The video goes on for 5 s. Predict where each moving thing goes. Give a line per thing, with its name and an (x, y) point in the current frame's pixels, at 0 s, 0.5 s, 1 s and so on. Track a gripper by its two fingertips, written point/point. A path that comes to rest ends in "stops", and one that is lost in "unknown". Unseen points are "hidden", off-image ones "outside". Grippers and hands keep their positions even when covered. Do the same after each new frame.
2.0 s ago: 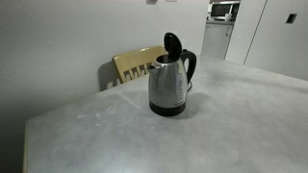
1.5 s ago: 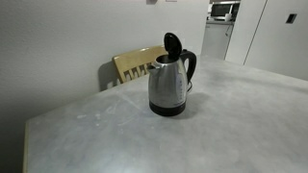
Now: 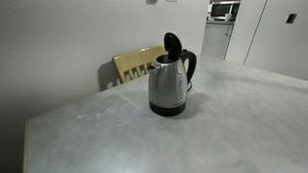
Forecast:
gripper: outside outside (280, 3)/outside (276, 3)/outside (249, 10)/(242, 7) (218, 21)/(208, 20) (196, 17)/(188, 8) (188, 19)/(182, 1) (184, 29)/(179, 16) (182, 33)/(181, 31) (182, 34)/(182, 34)

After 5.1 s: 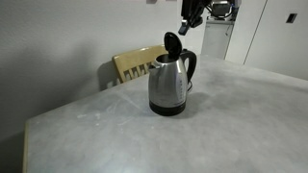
black kettle lid: (173, 46) (173, 46) (171, 48) (169, 52) (168, 56) (167, 58) stops
gripper: (182, 35)/(182, 35) (180, 42)/(180, 42) (176, 45)/(176, 45) (176, 48)/(175, 48) (176, 54)/(176, 54) (176, 54)/(176, 54) (177, 54)/(177, 54) (177, 55)/(177, 55) (174, 56)/(174, 56) (173, 55)/(173, 55) (171, 55)/(171, 55)

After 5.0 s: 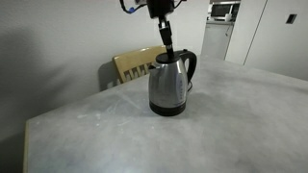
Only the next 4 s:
gripper: (171, 55)/(171, 55) (172, 55)/(172, 55) (174, 56)/(174, 56) (174, 56)/(174, 56) (173, 47)/(173, 48) (175, 37)/(175, 37) (177, 36)/(178, 37) (178, 35)/(181, 36) (178, 33)/(183, 34)

